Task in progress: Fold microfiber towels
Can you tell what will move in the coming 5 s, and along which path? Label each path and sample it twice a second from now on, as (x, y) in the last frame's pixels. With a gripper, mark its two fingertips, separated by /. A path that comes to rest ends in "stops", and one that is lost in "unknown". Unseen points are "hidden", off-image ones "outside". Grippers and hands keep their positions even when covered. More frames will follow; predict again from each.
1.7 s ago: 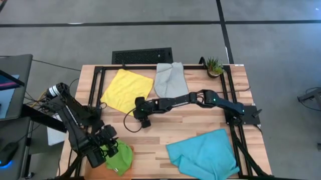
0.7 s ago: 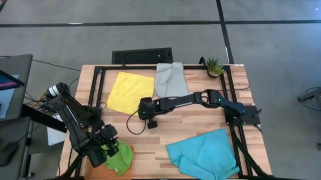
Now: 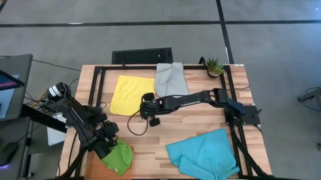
robot's left gripper: (115, 123)/(116, 127) (121, 120)/(122, 123) (121, 115)/(122, 119) (121, 112)/(122, 116) (125, 115)/(126, 119) (126, 109)/(127, 113) (118, 110)/(120, 113) (115, 111)/(116, 114) (112, 111)/(112, 111) (112, 105)/(112, 105) (115, 100)/(115, 100)
robot's right gripper: (146, 110)/(146, 109) (144, 107)/(144, 107) (144, 104)/(143, 104) (141, 99)/(141, 98) (141, 95)/(141, 95) (141, 95)/(141, 95) (142, 95)/(142, 94) (142, 95)/(142, 94) (144, 95)/(144, 95) (149, 90)/(149, 90) (155, 89)/(155, 88)

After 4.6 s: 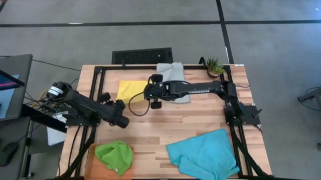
yellow microfiber towel: (134, 92) (137, 99) (139, 105) (141, 112) stops
robot's left gripper: (111, 104)/(111, 104) (116, 100)/(116, 100) (118, 117)/(118, 117) (121, 124)/(121, 124) (121, 116)/(121, 116) (122, 112)/(122, 112) (122, 110)/(123, 111) (123, 110)/(125, 114) (126, 113)/(128, 118) stops
robot's right gripper: (151, 90)/(151, 89) (156, 90)/(156, 90) (163, 103)/(163, 102) (164, 105)/(164, 104) (163, 100)/(163, 100) (164, 97)/(164, 97) (164, 98)/(164, 95) (164, 104)/(163, 98) (168, 117)/(166, 112) (167, 117)/(165, 112) (167, 113)/(165, 109)

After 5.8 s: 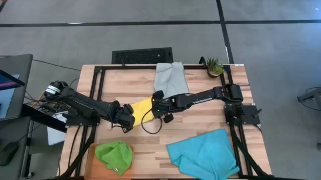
yellow microfiber towel: (141, 112) (134, 115) (132, 116) (130, 116) (129, 117) (130, 118) stops
robot's right gripper: (157, 107)/(157, 107) (147, 110)/(147, 110) (141, 109)/(141, 108) (137, 109)/(137, 109) (130, 110)/(130, 110) (129, 114)/(129, 113) (129, 119)/(128, 116) (133, 119)/(131, 112) (138, 118)/(136, 113) (134, 121)/(132, 115) (136, 119)/(135, 113)

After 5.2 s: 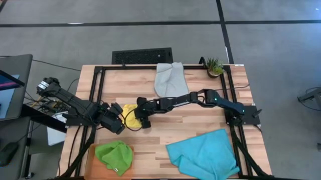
yellow microfiber towel: (132, 116) (132, 115) (133, 114) (129, 122) (124, 129) (120, 141) (121, 144) (123, 146) (126, 144) stops
robot's left gripper: (119, 117)/(122, 121) (118, 118)/(121, 122) (119, 117)/(122, 121) (115, 110)/(118, 114) (114, 108)/(117, 113) (114, 110)/(117, 114) (114, 110)/(117, 114) (114, 110)/(117, 114) (113, 111)/(116, 115) (112, 115)/(114, 120) (117, 133)/(117, 139)
robot's right gripper: (137, 118)/(136, 113) (137, 115)/(137, 114) (135, 112)/(135, 112) (132, 112)/(132, 112) (126, 126)/(126, 126) (124, 135)/(124, 135) (124, 141)/(124, 141) (124, 143)/(124, 141) (125, 146)/(123, 138) (127, 146)/(124, 137) (126, 144)/(124, 135)

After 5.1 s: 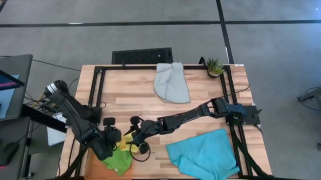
yellow microfiber towel: (127, 143) (127, 143) (127, 143) (125, 145) (121, 149) (118, 150) (116, 150) (116, 151) (116, 154) (116, 155) (116, 156)
robot's left gripper: (118, 134)/(118, 140) (122, 136)/(121, 142) (125, 138)/(124, 144) (125, 142)/(125, 142) (117, 149)/(117, 150) (110, 157)/(110, 157) (107, 154)/(107, 154) (98, 157)/(99, 162) (108, 137)/(110, 141) (118, 126)/(120, 130) (120, 135)/(121, 139)
robot's right gripper: (126, 143)/(124, 135) (126, 143)/(124, 135) (126, 144)/(124, 136) (126, 143)/(124, 135) (132, 136)/(130, 128) (134, 134)/(132, 126) (134, 133)/(132, 125) (135, 132)/(132, 124) (134, 128)/(132, 121) (138, 129)/(136, 122) (142, 128)/(139, 120)

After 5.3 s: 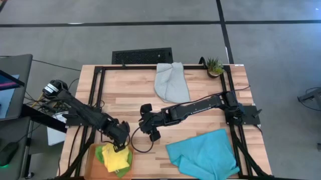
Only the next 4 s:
robot's left gripper: (121, 138)/(123, 142) (124, 144)/(124, 147) (124, 141)/(125, 145) (123, 143)/(123, 147) (120, 156)/(120, 160) (121, 156)/(120, 161) (122, 150)/(121, 155) (128, 123)/(130, 127) (131, 110)/(132, 113)
robot's right gripper: (142, 128)/(139, 120) (142, 128)/(139, 120) (143, 128)/(140, 120) (144, 128)/(141, 120) (145, 132)/(142, 125) (145, 137)/(141, 130) (149, 132)/(146, 124) (169, 117)/(168, 110) (179, 102)/(180, 96)

